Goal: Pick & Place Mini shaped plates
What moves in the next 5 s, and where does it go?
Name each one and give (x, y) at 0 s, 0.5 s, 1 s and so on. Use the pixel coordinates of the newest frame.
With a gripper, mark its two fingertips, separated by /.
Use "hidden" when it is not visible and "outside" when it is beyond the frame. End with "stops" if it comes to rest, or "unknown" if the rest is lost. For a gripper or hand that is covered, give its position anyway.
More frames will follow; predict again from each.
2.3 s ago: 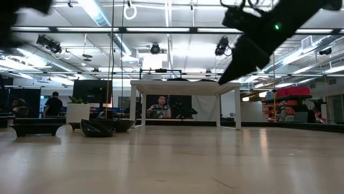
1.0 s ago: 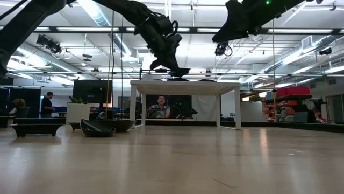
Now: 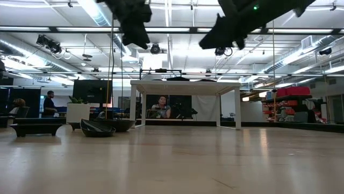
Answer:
black leaf-shaped plate: (97, 129) (97, 129) (96, 127) (94, 124) (104, 112) (134, 87) (157, 68) (156, 73) (154, 77) stops
robot's left gripper: (147, 48)/(149, 43) (100, 73)/(102, 68) (81, 98)/(83, 93) (87, 89)/(88, 83) (88, 88)/(90, 83) (95, 78)/(97, 73) (98, 74)/(101, 69) (98, 73)/(101, 68) (98, 73)/(101, 68) (125, 49)/(125, 49) (150, 74)/(150, 74)
robot's right gripper: (200, 45)/(203, 47) (138, 56)/(142, 63) (114, 114)/(124, 119) (105, 130)/(111, 131) (111, 72)/(112, 72) (152, 54)/(152, 54) (163, 72)/(163, 73) (161, 72)/(162, 73) (154, 48)/(162, 54) (183, 35)/(189, 37) (198, 52)/(201, 55)

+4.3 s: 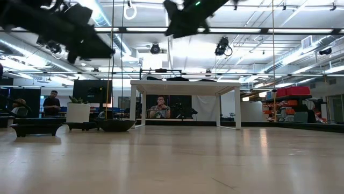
black round dish: (115, 126) (115, 126) (115, 126) (115, 126) (115, 126) (115, 126) (115, 126) (115, 126) (126, 123) (124, 125) (123, 126)
robot's left gripper: (111, 57)/(114, 53) (141, 66)/(141, 66) (155, 74)/(155, 74) (146, 77)/(147, 77) (150, 72)/(150, 72) (117, 48)/(117, 48) (68, 67)/(68, 67) (71, 86)/(71, 86) (76, 82)/(76, 82) stops
robot's right gripper: (163, 35)/(170, 37) (197, 51)/(201, 54) (197, 50)/(201, 53) (197, 50)/(201, 52) (195, 46)/(199, 49) (192, 46)/(195, 50) (131, 68)/(136, 73) (125, 116)/(139, 119) (126, 122)/(135, 125) (120, 118)/(130, 122) (133, 121)/(147, 126)

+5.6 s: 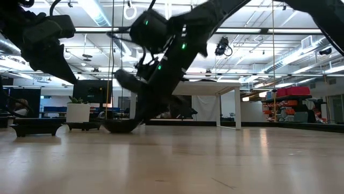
black round dish: (120, 126) (162, 71) (203, 74) (206, 80) stops
black rectangular footed plate: (37, 130) (37, 130) (37, 130) (37, 130) (37, 130) (37, 130) (37, 130) (36, 130) (33, 130) (34, 130) (65, 114)
robot's left gripper: (77, 82)/(77, 82) (78, 81)/(78, 81) (80, 79)/(80, 79) (81, 78)/(81, 78) (81, 78)/(81, 78) (40, 105)/(41, 100) (39, 125)/(40, 119) (41, 122)/(41, 122) (41, 123)/(39, 119) (36, 129)/(34, 128) (63, 103)/(63, 103)
robot's right gripper: (134, 124)/(136, 124) (179, 50)/(180, 51) (210, 73)/(210, 73) (208, 65)/(214, 69) (189, 34)/(195, 42) (173, 44)/(178, 50) (173, 45)/(178, 50) (172, 42)/(178, 48) (172, 41)/(178, 47) (172, 41)/(178, 47) (178, 44)/(183, 50)

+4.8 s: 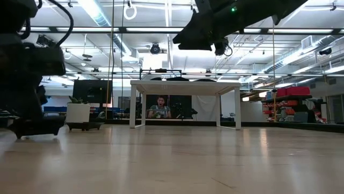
black rectangular footed plate: (36, 128) (121, 86) (149, 74) (152, 72) (160, 59) (174, 62) (178, 68) (178, 74) (178, 79) stops
black rectangular footed plate: (84, 126) (84, 126) (84, 126) (84, 126) (84, 126) (84, 126) (84, 126) (84, 126) (84, 126) (85, 126) (93, 119)
robot's left gripper: (42, 122)/(42, 122) (114, 86)/(114, 86) (141, 76)/(142, 76) (144, 71)/(144, 71) (151, 54)/(153, 46) (145, 57)/(146, 47) (144, 55)/(145, 45) (136, 68)/(136, 60) (79, 105)/(85, 103) (68, 125)/(77, 122) (81, 122)/(82, 122)
robot's right gripper: (173, 41)/(178, 47) (185, 57)/(189, 65) (161, 64)/(169, 71) (157, 68)/(161, 71) (161, 64)/(162, 65) (179, 55)/(179, 55) (180, 73)/(181, 74) (176, 66)/(180, 70) (180, 69)/(183, 69) (168, 47)/(169, 47) (180, 51)/(181, 51)

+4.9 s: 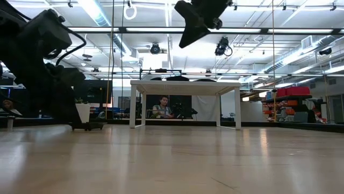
black rectangular footed plate: (87, 126) (117, 92) (125, 78) (128, 74) (158, 66) (179, 64) (179, 74) (178, 78) stops
robot's left gripper: (77, 125)/(80, 123) (114, 84)/(114, 84) (118, 77)/(118, 76) (121, 71)/(121, 70) (127, 53)/(126, 44) (125, 54)/(124, 44) (125, 54)/(125, 44) (109, 44)/(103, 33) outside outside outside
robot's right gripper: (181, 47)/(181, 47) (149, 44)/(153, 49) (128, 64)/(138, 70) (131, 71)/(133, 72) (163, 54)/(163, 54) (183, 66)/(183, 67) (180, 71)/(181, 73) (165, 36)/(167, 44) (158, 13)/(160, 21) (157, 22)/(159, 27) (159, 21)/(160, 25)

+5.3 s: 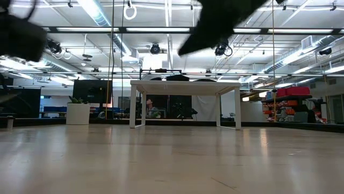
black leaf-shaped plate: (4, 100) (145, 53) (149, 62) (152, 72) (155, 80) stops
robot's left gripper: outside (144, 52)/(144, 52) (156, 67)/(156, 67) (153, 74)/(154, 74) (150, 70)/(153, 67) (150, 55)/(150, 53) (136, 50)/(136, 48) (127, 64)/(127, 63) (114, 56)/(115, 55) (98, 43)/(98, 43) (91, 34)/(91, 34)
robot's right gripper: (177, 48)/(178, 50) (192, 87)/(193, 89) (180, 76)/(182, 78) (181, 75)/(182, 76) (181, 75)/(182, 76) (214, 43)/(213, 45) (251, 38)/(250, 39) (254, 59)/(254, 59) (264, 66)/(264, 67) (268, 52)/(268, 52) (268, 52)/(268, 53)

